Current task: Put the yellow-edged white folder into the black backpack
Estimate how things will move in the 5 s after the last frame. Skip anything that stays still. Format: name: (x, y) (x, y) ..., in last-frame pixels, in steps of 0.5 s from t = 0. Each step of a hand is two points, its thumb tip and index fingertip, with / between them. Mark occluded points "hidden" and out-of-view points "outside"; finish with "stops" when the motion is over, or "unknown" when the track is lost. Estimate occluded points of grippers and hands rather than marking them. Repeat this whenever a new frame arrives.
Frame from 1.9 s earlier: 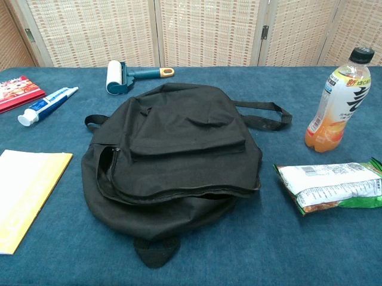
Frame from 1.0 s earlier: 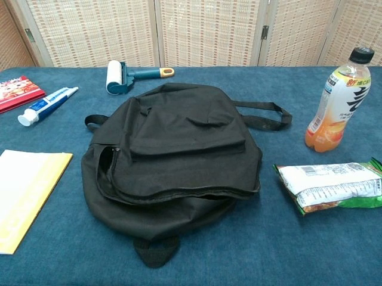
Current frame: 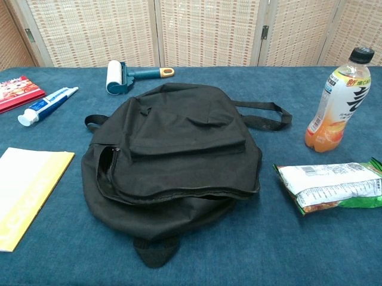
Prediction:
yellow-edged white folder: (20, 192) (24, 168) (26, 164) (26, 164) (23, 158) (21, 153) (19, 149) stops
left robot hand: outside outside outside (5, 203)/(33, 135) outside outside (0, 170)/(9, 117) (7, 176)/(24, 136) (10, 177)/(27, 142) (11, 173)/(26, 144) (11, 173)/(30, 141)

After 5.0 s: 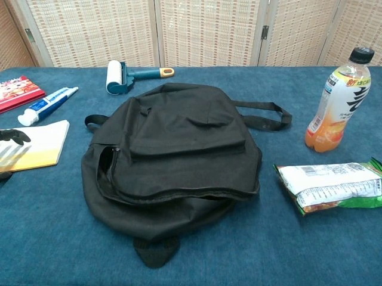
yellow-edged white folder: (19, 147) (19, 147) (20, 144) (21, 140) (22, 135) (24, 125) (23, 121) (18, 107) (18, 84) (25, 78) (28, 72)
left robot hand: (11, 173)/(30, 141) (11, 175)/(30, 139) (13, 171)/(31, 140) (16, 165)/(31, 144) (18, 153)/(25, 143) (15, 132)/(19, 125) (15, 126)/(17, 121) outside outside outside outside
right robot hand: outside outside outside outside outside outside outside outside (351, 183)/(313, 129) (253, 195)/(222, 152) (203, 184)/(183, 156)

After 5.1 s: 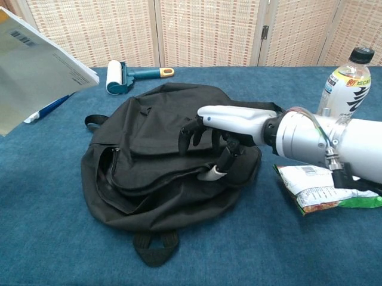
yellow-edged white folder: (29, 70) (29, 68) (34, 67) (60, 85) (102, 97) (127, 108) (131, 128) (111, 131) (98, 123) (118, 147) (128, 151)
black backpack: (170, 160) (170, 160) (167, 160) (159, 152) (147, 144) (136, 141) (127, 132) (123, 128) stops
left robot hand: outside outside outside (8, 66)/(10, 49) (61, 79)/(63, 61) (97, 86)/(102, 73) (112, 112)/(118, 99) (96, 118)/(100, 104) (86, 111)/(90, 97) (112, 145)/(117, 133) (130, 161)/(136, 150)
right robot hand: (199, 177)/(182, 154) (197, 162)/(185, 149) (170, 132)/(163, 114) (128, 81)/(127, 67) (112, 62)/(110, 50) (90, 63)/(88, 51) (87, 46)/(90, 37) (83, 42)/(93, 32) (82, 41)/(94, 30) (78, 38)/(90, 27) (72, 39)/(85, 28)

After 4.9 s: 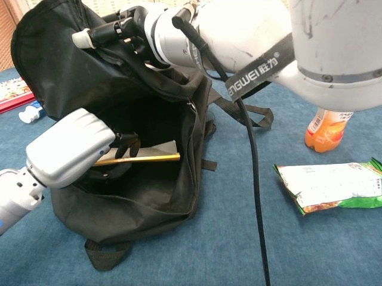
yellow-edged white folder: (127, 155) (133, 141) (140, 133) (142, 136) (139, 141) (138, 149) (139, 151) (139, 151) (139, 151) hidden hidden
black backpack: (121, 126) (120, 126) (120, 126) (122, 127) (123, 127) (124, 127) (126, 128) (127, 131) (136, 156) (142, 162) (143, 163)
left robot hand: (128, 165)/(134, 155) (137, 149)/(143, 138) (146, 140)/(152, 129) (144, 150)/(155, 130) (137, 164)/(162, 118) (124, 173)/(154, 113) (99, 176)/(125, 126) (40, 156)/(45, 122) outside outside outside
right robot hand: (73, 39)/(86, 27) (68, 41)/(83, 29) (66, 42)/(81, 29) (73, 42)/(87, 30) (79, 40)/(93, 29) (80, 38)/(93, 27) (92, 37)/(105, 26) (100, 45)/(111, 33) (121, 97)/(112, 72) (214, 78)/(204, 65) outside

